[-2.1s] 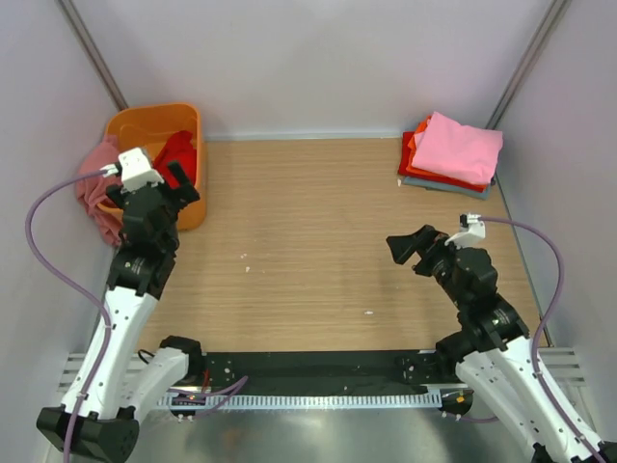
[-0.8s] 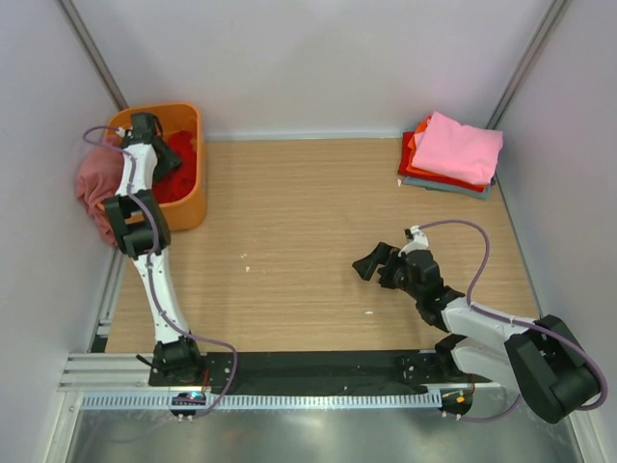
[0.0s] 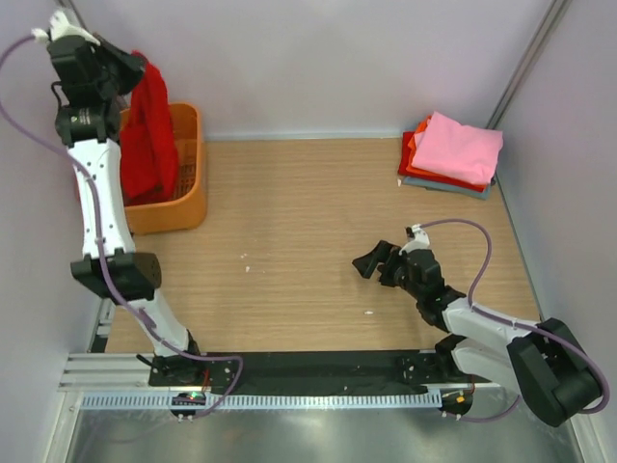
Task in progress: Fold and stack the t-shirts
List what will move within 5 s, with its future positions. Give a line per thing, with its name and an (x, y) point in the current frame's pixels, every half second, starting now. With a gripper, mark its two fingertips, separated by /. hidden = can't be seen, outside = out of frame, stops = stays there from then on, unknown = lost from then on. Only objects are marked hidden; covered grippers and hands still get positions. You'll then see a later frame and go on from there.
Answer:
red t-shirt: (147, 140) (213, 176) (245, 234) (249, 236) (249, 236) (266, 214) (328, 225) (381, 258) stops
robot's left gripper: (144, 60)/(144, 60) (203, 87)/(212, 84) (221, 203)/(255, 199) (196, 253)/(231, 248) stops
robot's right gripper: (355, 262)/(378, 267) (389, 223)/(415, 229) (358, 244)/(385, 247) (309, 245)/(335, 245) (289, 233)/(308, 229) (316, 210)/(317, 210) (392, 208)/(432, 209) (365, 245)/(394, 245) (359, 239)/(386, 240) (378, 191)/(402, 194) (395, 194)/(404, 197)

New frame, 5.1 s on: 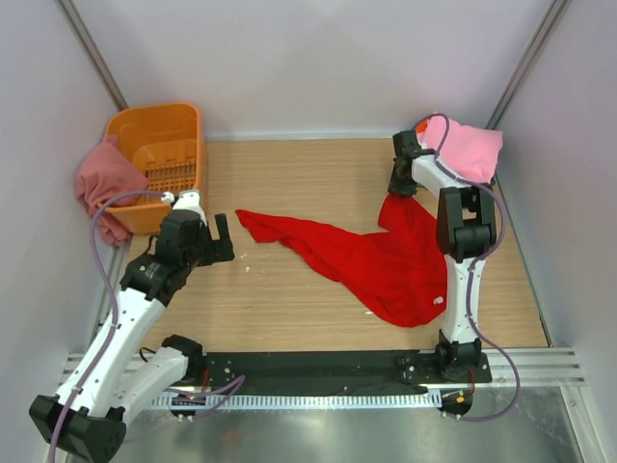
red t-shirt: (381, 258) (372, 243) (387, 224) (400, 226) (409, 216) (437, 183) (413, 222) (400, 239) (400, 239) (392, 227) (340, 220)
robot's left gripper: (197, 249)/(231, 244) (197, 249)/(231, 243) (179, 224)/(216, 216) (205, 234)/(236, 226) (281, 247)/(311, 248) (271, 230)/(303, 229) (299, 236)/(329, 239) (356, 200)/(384, 204) (369, 206)/(385, 208) (374, 189)/(374, 189) (255, 162)/(266, 162)
robot's right gripper: (395, 195)/(401, 196) (390, 188)/(390, 188) (489, 107)/(489, 107) (450, 236)/(450, 236) (438, 170)/(438, 170) (581, 159)/(581, 159) (491, 229)/(491, 229) (473, 236)/(473, 236) (467, 236)/(467, 236) (468, 227)/(468, 227) (479, 217)/(479, 217)

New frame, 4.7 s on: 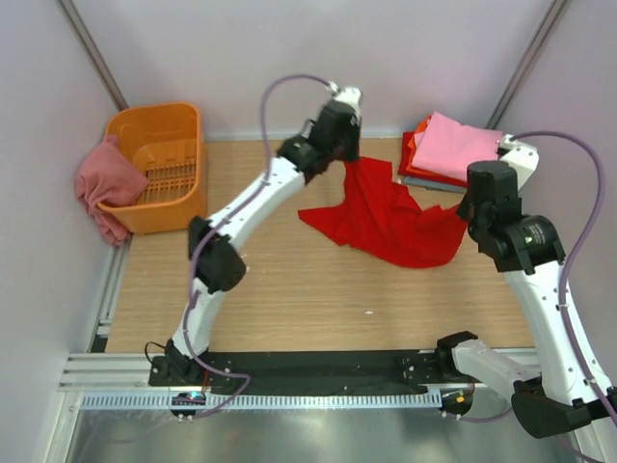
red t-shirt: (388, 220) (314, 220) (329, 235) (330, 235) (330, 235) (323, 236) (313, 238) (304, 239) stops
robot's left gripper: (357, 146)/(357, 146) (229, 232)/(264, 230) (224, 272)/(255, 264) (233, 303)/(255, 293) (246, 303)/(257, 296) (243, 280)/(243, 280) (209, 261)/(209, 261) stops
robot's right gripper: (475, 201)/(475, 201) (453, 243)/(474, 253) (428, 234)/(460, 249) (414, 242)/(445, 256) (413, 240)/(443, 254) (408, 244)/(439, 259) (404, 263)/(419, 274) (370, 291)/(385, 296) (364, 294)/(377, 297) (360, 297)/(373, 299) (356, 296)/(366, 297)

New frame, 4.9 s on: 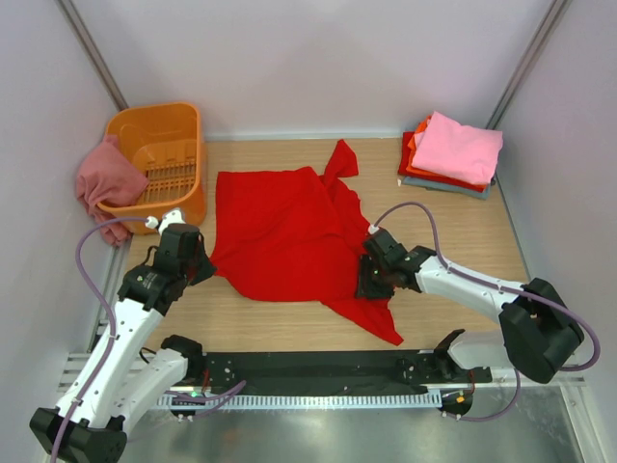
red t-shirt: (300, 239) (300, 239) (299, 229) (326, 230) (371, 271) (327, 282) (308, 240) (306, 223) (305, 218) (306, 219) (302, 223)
robot's left gripper: (212, 265)/(212, 265) (212, 265)/(212, 265) (211, 265)/(211, 265) (194, 231)/(194, 231) (174, 206)/(174, 206) (157, 169)/(157, 169) (216, 193)/(235, 183) (218, 192)/(247, 178) (241, 251)/(267, 240) (230, 269)/(253, 255) (224, 279)/(244, 265)
robot's right gripper: (356, 296)/(366, 297) (361, 298)/(369, 298) (369, 298)/(369, 298) (406, 203)/(406, 203) (543, 225)/(543, 225) (483, 142)/(483, 142) (328, 147)/(354, 140) (341, 141)/(374, 136) (350, 182)/(376, 183) (353, 157)/(376, 160) (361, 170)/(362, 170)

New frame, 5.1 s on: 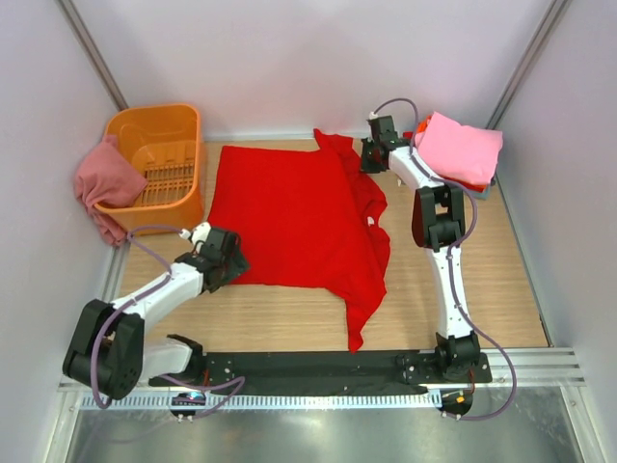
red t-shirt: (301, 224) (310, 220) (312, 218) (312, 218) (314, 220) (316, 222) stops
robot's left gripper: (223, 281)/(243, 267) (220, 304)/(239, 289) (217, 303)/(238, 287) (220, 285)/(242, 269) (216, 279)/(237, 262) (210, 279)/(227, 261) (212, 281)/(231, 262) (214, 290)/(230, 274) (222, 285)/(223, 285) stops
robot's right gripper: (363, 170)/(363, 170) (386, 157)/(386, 157) (369, 152)/(395, 153) (375, 241)/(397, 247) (380, 279)/(395, 287) (399, 281)/(399, 281) (404, 261)/(430, 274) (392, 263)/(419, 275) (390, 267)/(417, 280) (387, 307)/(404, 314) (381, 318)/(393, 321)

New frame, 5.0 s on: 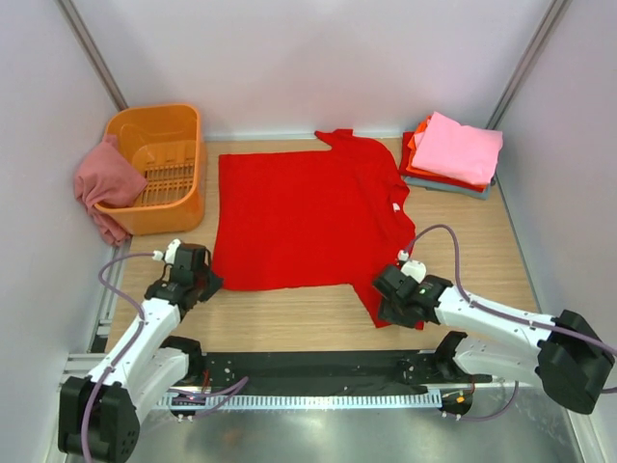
red t-shirt: (316, 225) (315, 230) (315, 231) (315, 231) (316, 231) (317, 233) (316, 235) (308, 234) (307, 230) (307, 225) (308, 223)
robot's left gripper: (220, 283)/(220, 283) (220, 285)/(220, 285) (222, 288)/(222, 288) (222, 287)/(222, 287) (222, 288)/(222, 288) (226, 288)/(226, 288) (223, 296)/(223, 296) (220, 301)/(220, 301) (218, 283)/(218, 283) (211, 275)/(211, 275) (214, 271)/(214, 271)
robot's right gripper: (381, 318)/(395, 321) (372, 328)/(372, 328) (369, 320)/(394, 325) (380, 322)/(402, 328) (391, 329)/(403, 333) (394, 326)/(394, 326) (404, 317)/(404, 317) (387, 287)/(387, 287) (380, 233)/(380, 233) (379, 209)/(379, 209) (376, 206)/(376, 206)

